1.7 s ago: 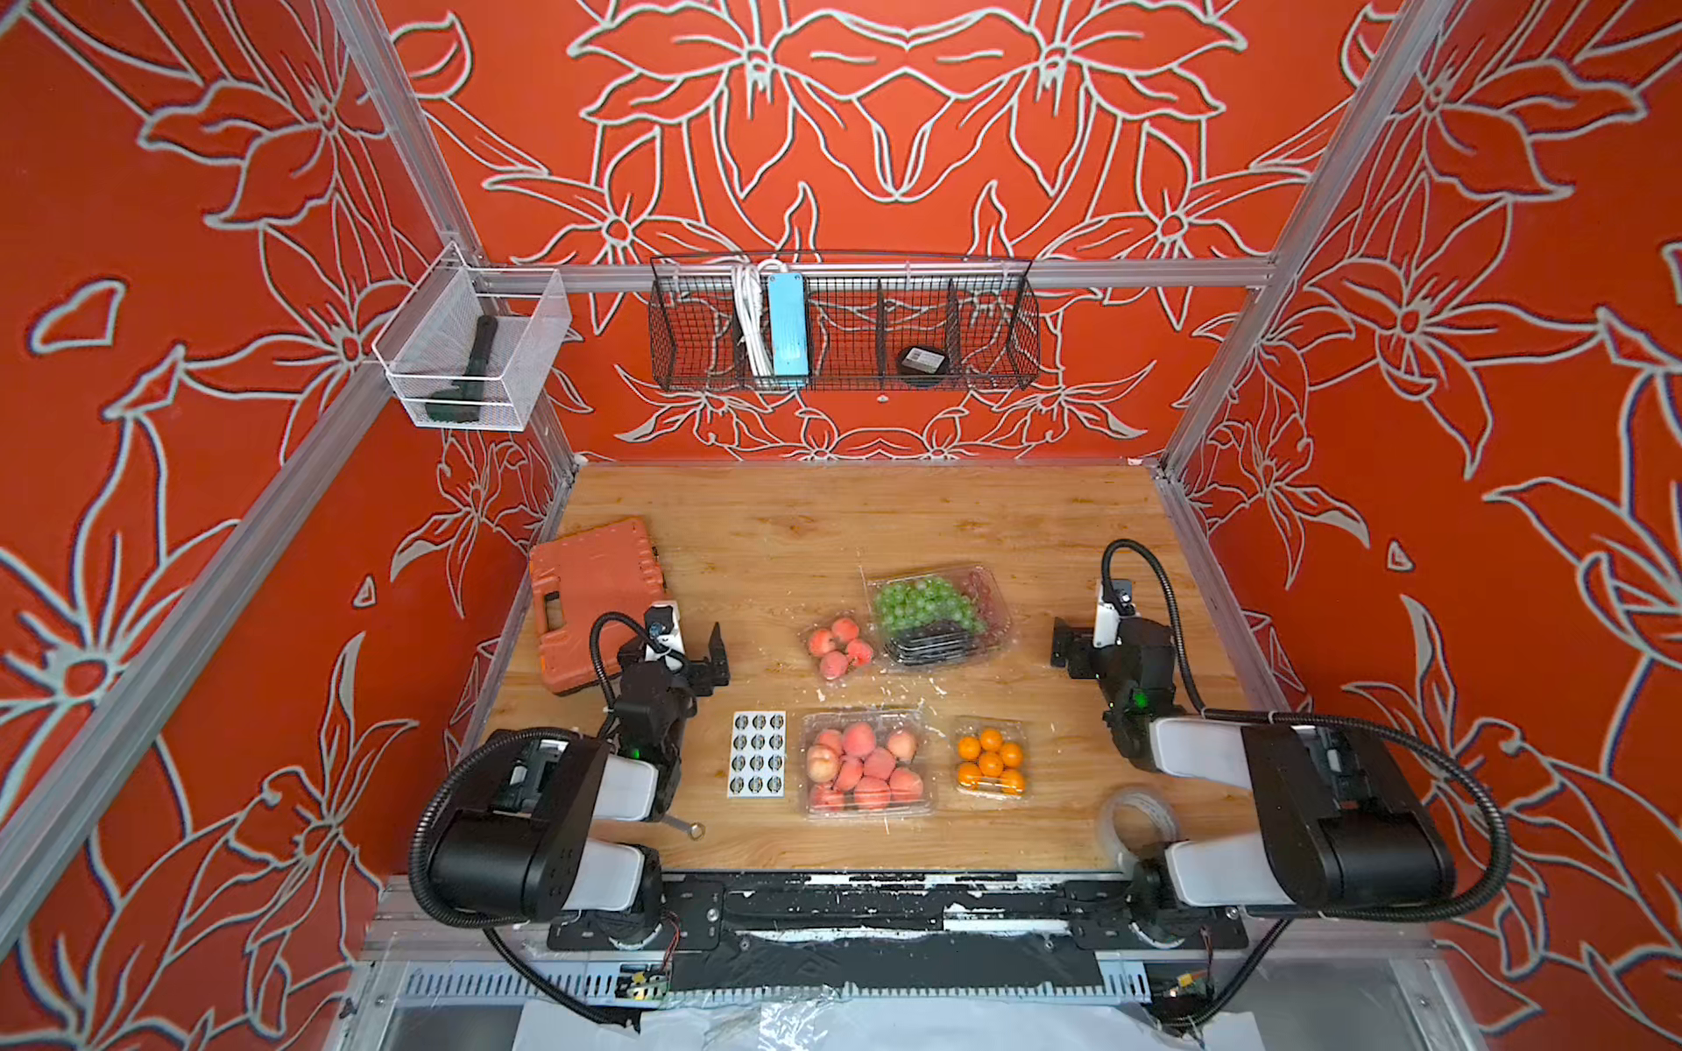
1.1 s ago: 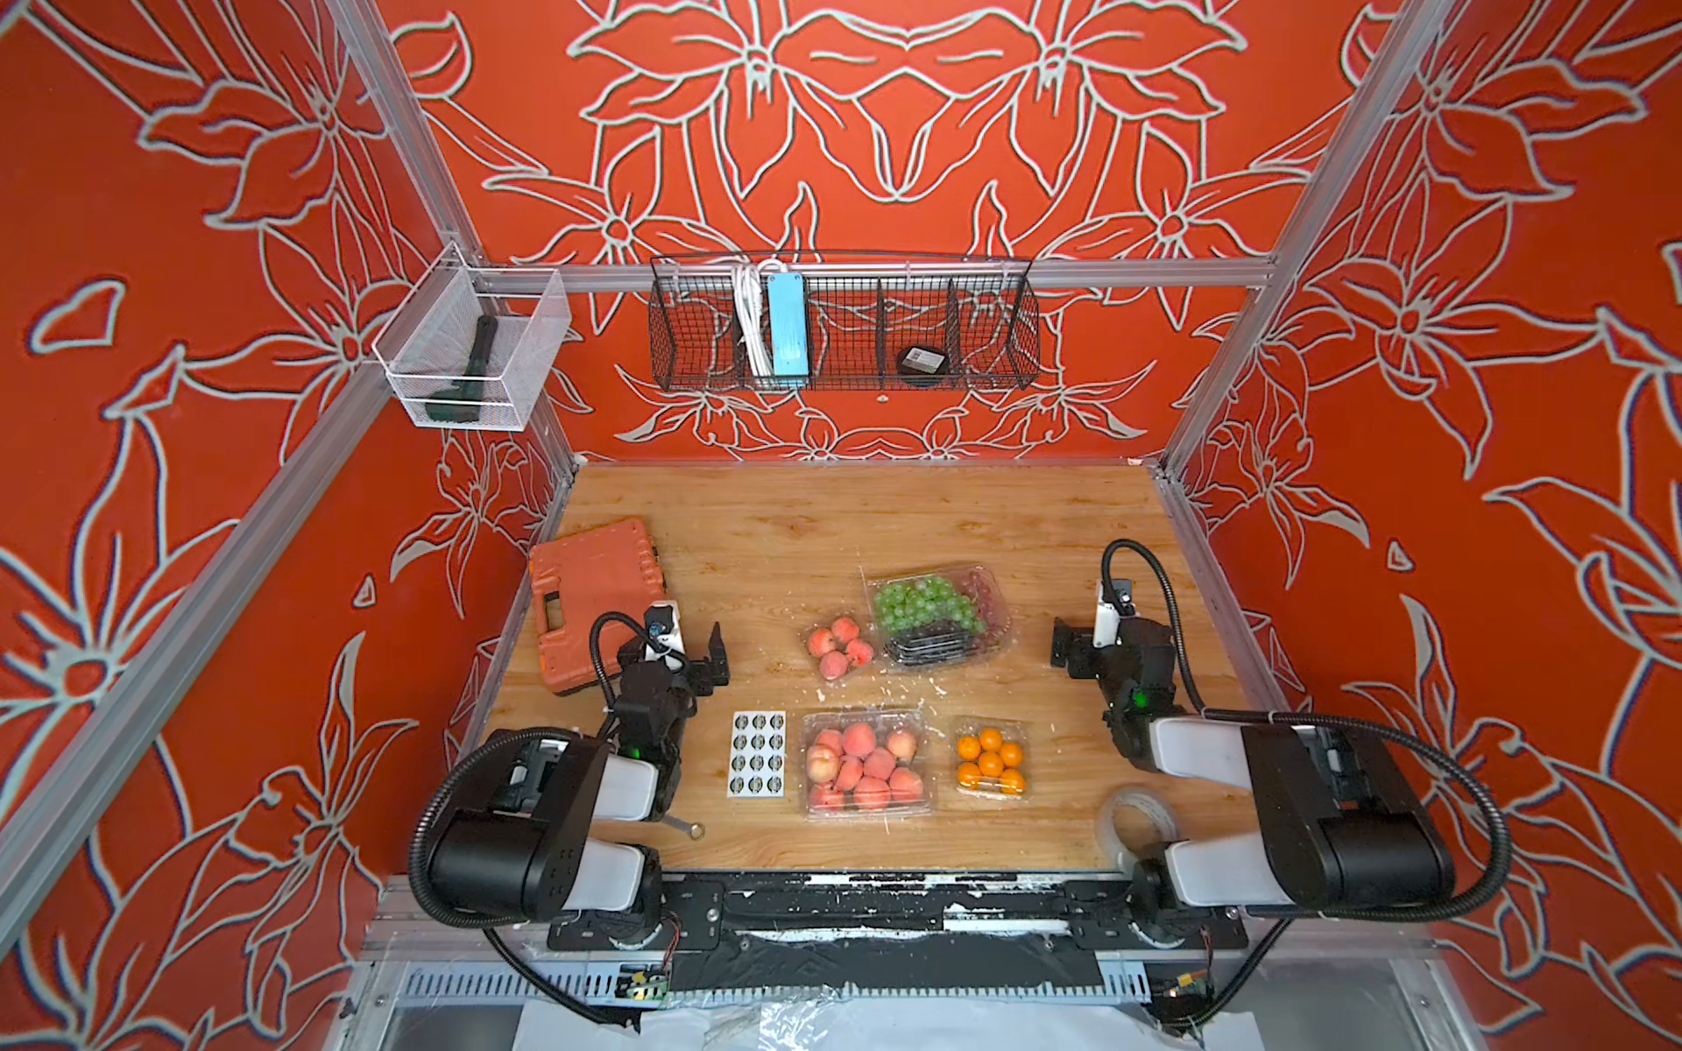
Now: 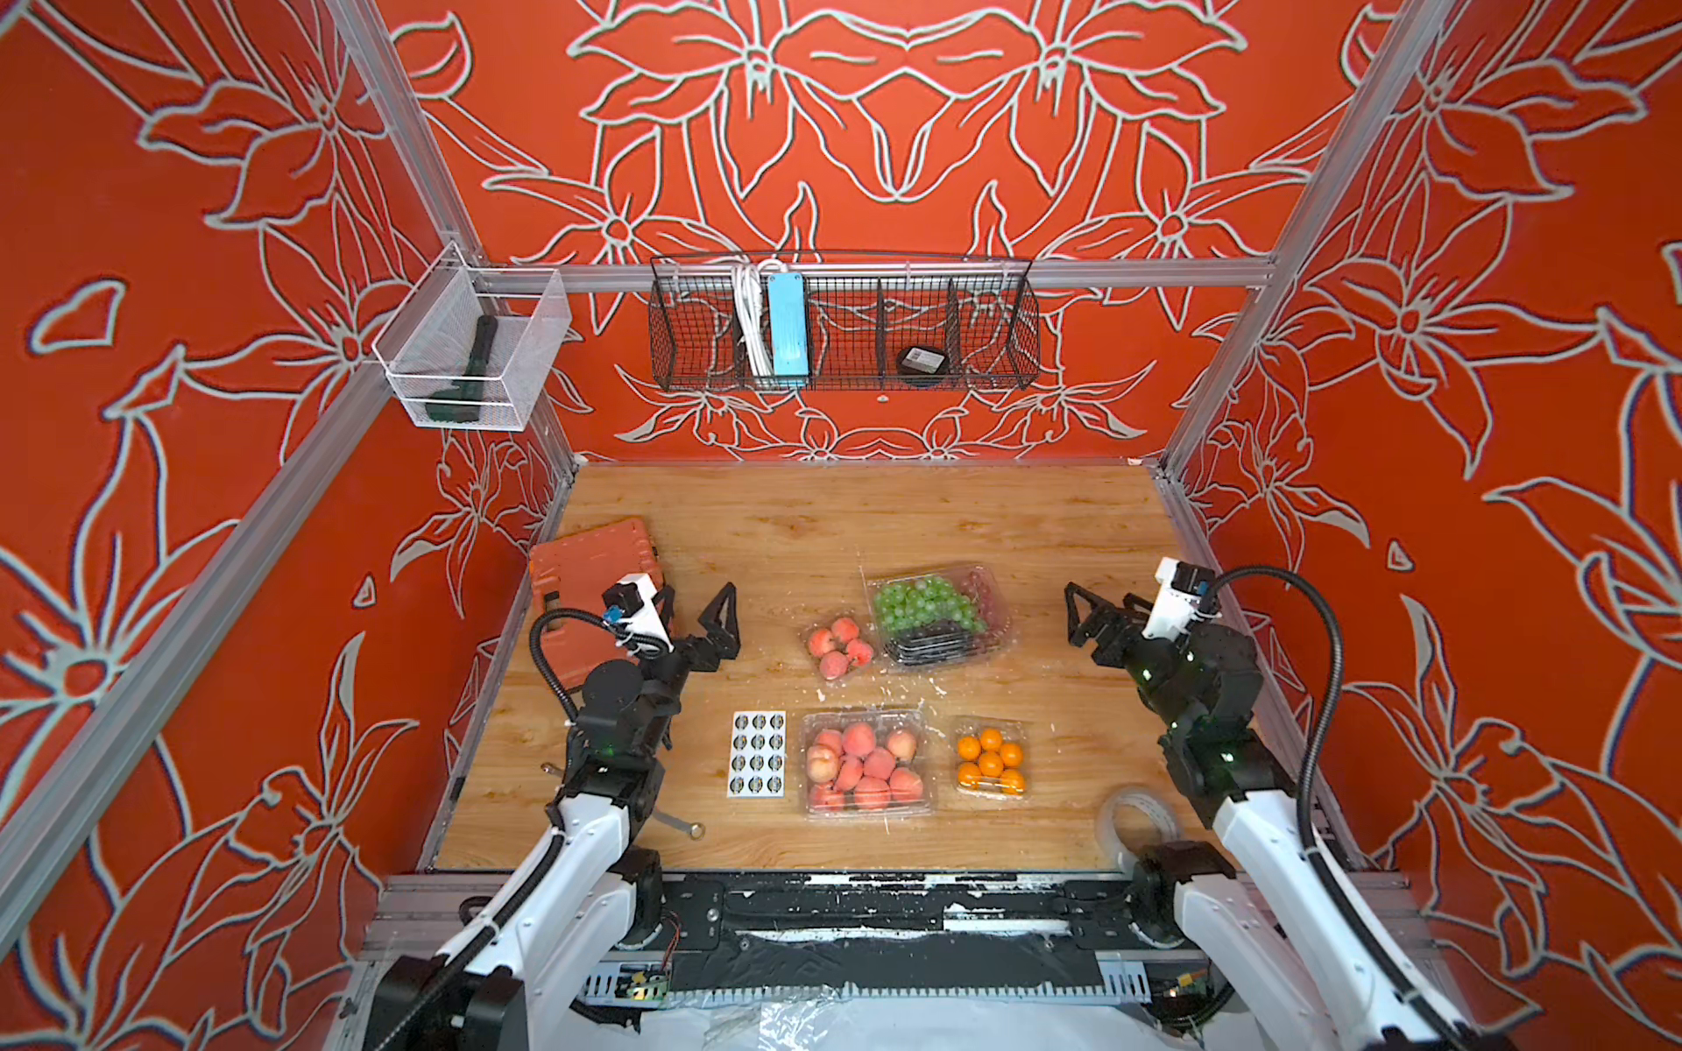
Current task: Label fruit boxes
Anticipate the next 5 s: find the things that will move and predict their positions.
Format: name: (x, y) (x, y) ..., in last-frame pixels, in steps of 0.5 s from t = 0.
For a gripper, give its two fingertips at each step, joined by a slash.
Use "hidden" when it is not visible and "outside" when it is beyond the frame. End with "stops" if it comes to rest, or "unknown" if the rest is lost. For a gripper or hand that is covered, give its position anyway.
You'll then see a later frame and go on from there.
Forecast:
white sticker sheet with round labels: (757, 754) (757, 754) (757, 754) hidden hidden hidden hidden hidden (824, 660) (839, 667) (875, 690)
robot's left gripper: (674, 588)/(732, 588) (724, 679)/(772, 673) (730, 748)/(788, 740) (721, 753)/(786, 747) (727, 748)/(783, 744) (748, 739)/(781, 737) (742, 737)/(763, 735) (768, 668)/(787, 667) (814, 649)/(831, 655) (819, 656)/(841, 668) (832, 671)/(863, 733)
robot's right gripper: (1078, 578)/(1116, 604) (1009, 640)/(1034, 658) (981, 654)/(1010, 668) (984, 653)/(1011, 665) (985, 651)/(1012, 663) (994, 654)/(1018, 662) (989, 657)/(1013, 667) (937, 674)/(964, 678) (861, 643)/(881, 639) (834, 645)/(837, 643) (893, 670)/(893, 670)

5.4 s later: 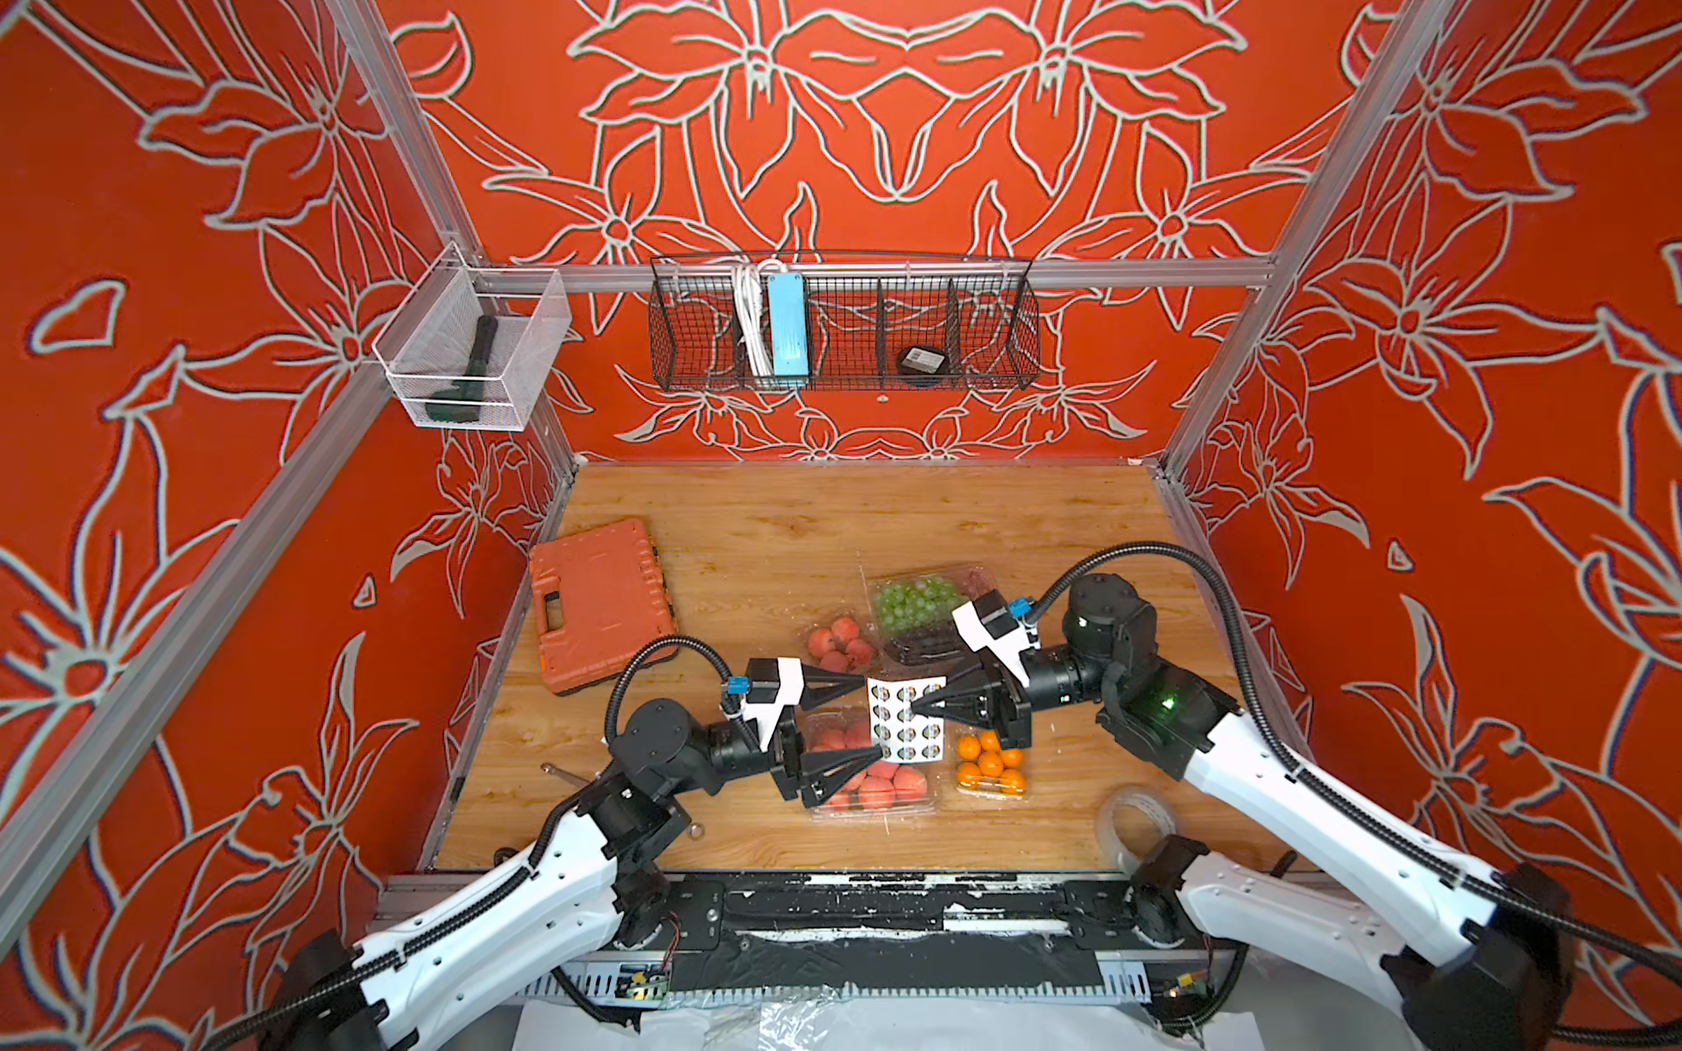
robot's left gripper: (863, 682)/(879, 751) (875, 698)/(879, 718) (879, 706)/(880, 707) (880, 701)/(880, 702) (886, 705)/(886, 706) stops
robot's right gripper: (913, 706)/(912, 705) (913, 713)/(912, 713) (910, 711)/(910, 710) (920, 705)/(927, 665) (914, 690)/(911, 679) stops

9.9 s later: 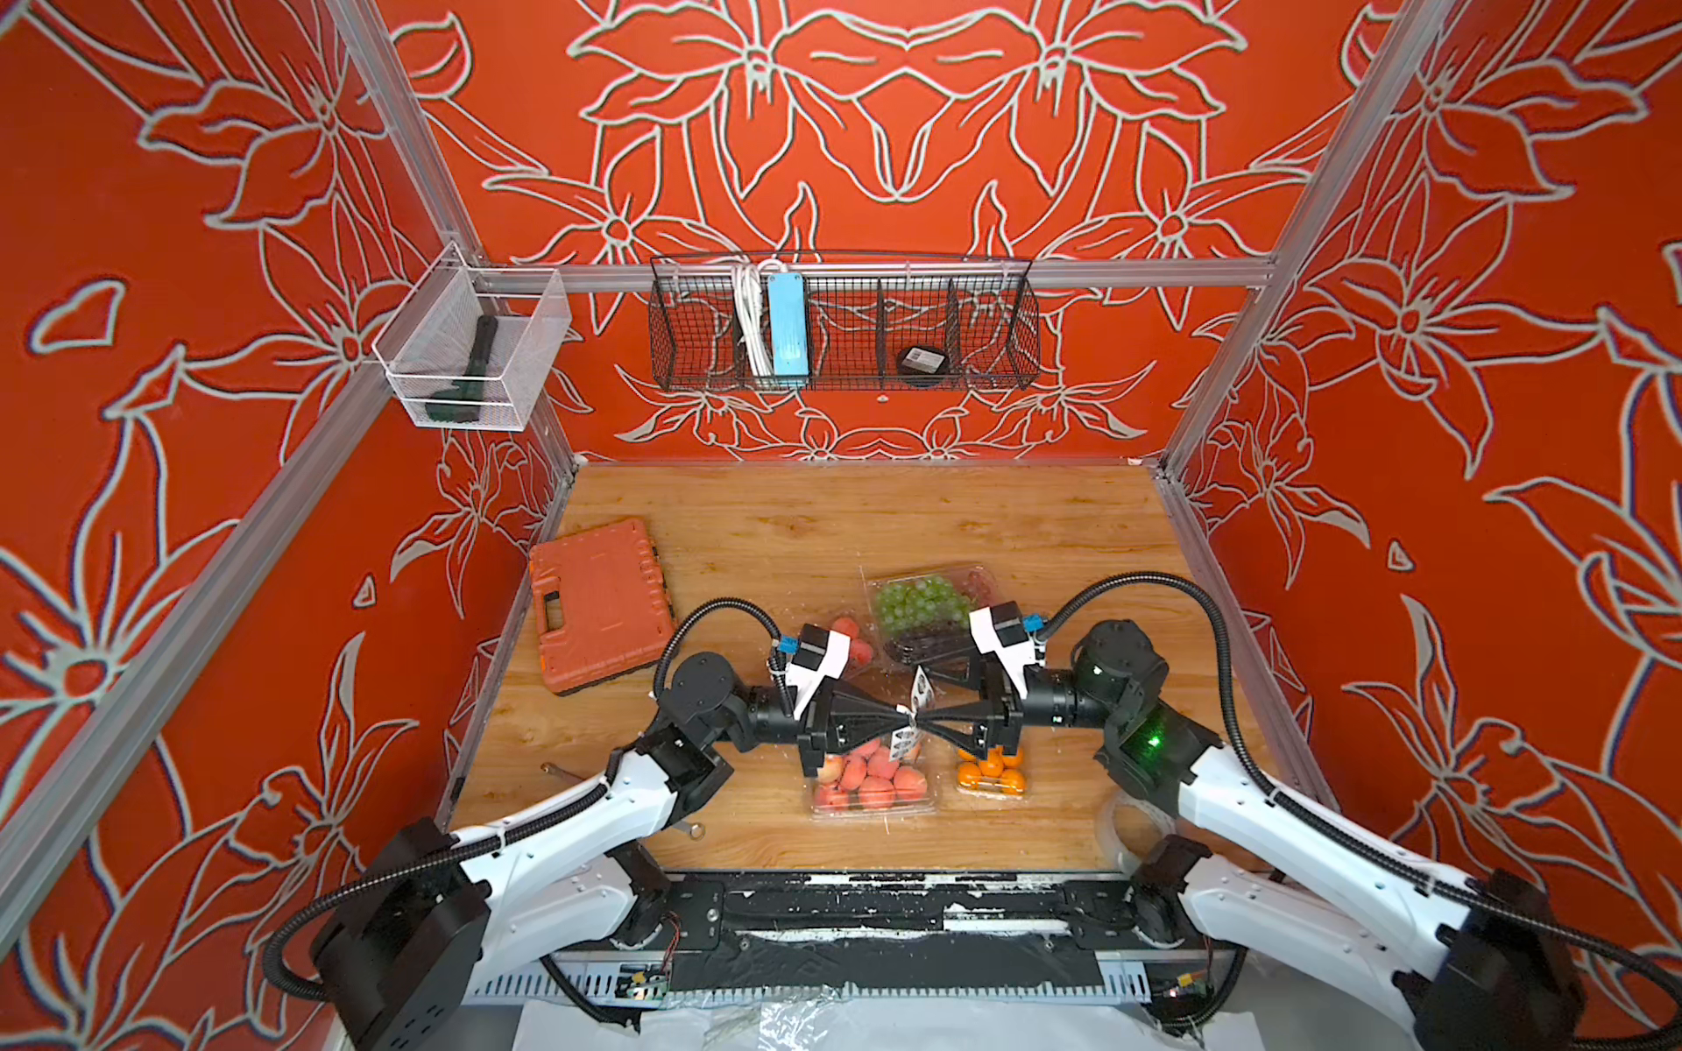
white sticker sheet with round labels: (912, 717) (909, 717) (904, 728) (912, 753) (912, 761) (910, 757) stops
robot's left gripper: (907, 719)/(907, 720) (906, 725)/(906, 726) (905, 730)/(905, 732) (897, 744)/(897, 745) (897, 749)/(897, 750) (900, 750)/(899, 751) (905, 749)/(905, 750) (906, 729)/(902, 757) (900, 731)/(897, 758) (890, 728)/(888, 748) (889, 732)/(889, 733)
robot's right gripper: (914, 711)/(912, 678) (913, 711)/(911, 678) (912, 711)/(912, 677) (926, 734)/(919, 690) (924, 740)/(916, 718) stops

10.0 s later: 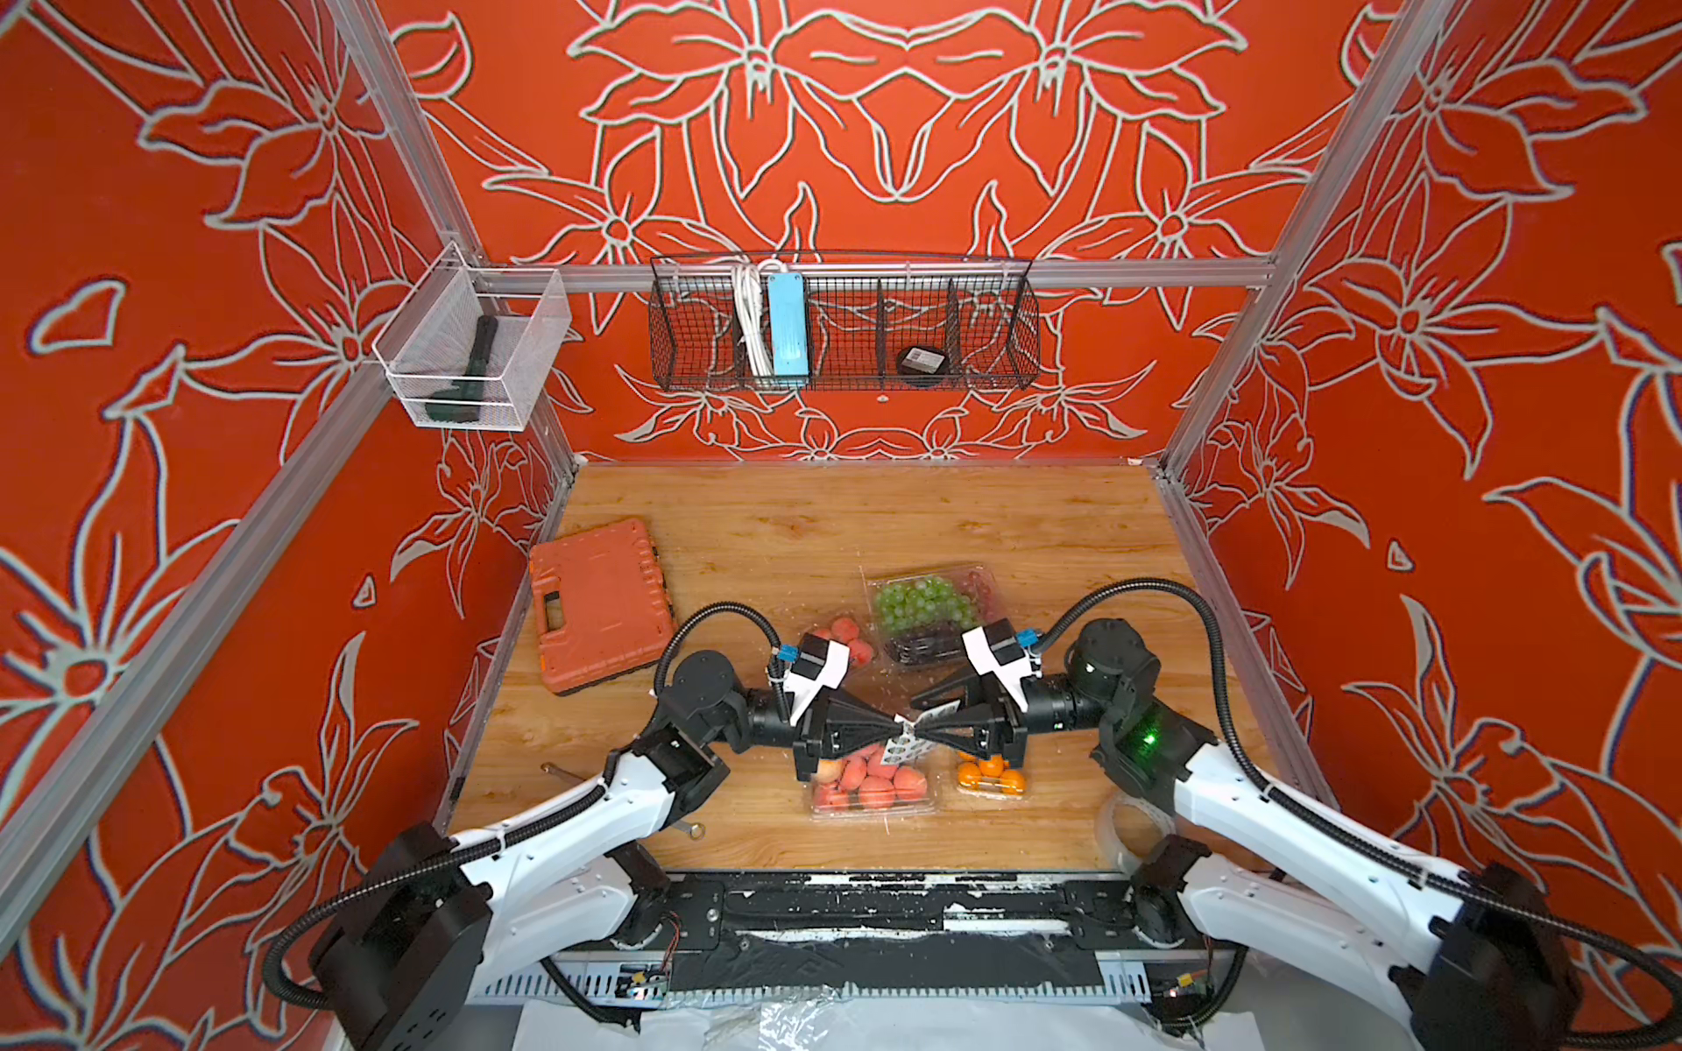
white sticker sheet with round labels: (915, 733) (915, 728) (915, 728) (921, 742) (920, 744) (920, 745) (915, 734) (906, 709) (901, 691) stops
robot's left gripper: (901, 729)/(900, 730) (901, 729)/(901, 730) (902, 729)/(902, 730) (901, 728)/(901, 730) (901, 730)/(900, 731) (900, 728)/(900, 730) (898, 715)/(898, 717) (887, 679)/(887, 680) stops
robot's right gripper: (915, 728)/(910, 710) (910, 726)/(906, 707) (907, 721)/(903, 701) (910, 718)/(909, 714) (912, 715)/(912, 714) (914, 718)/(911, 697) (920, 702)/(924, 668) (915, 679)/(921, 665) (899, 677)/(901, 672) stops

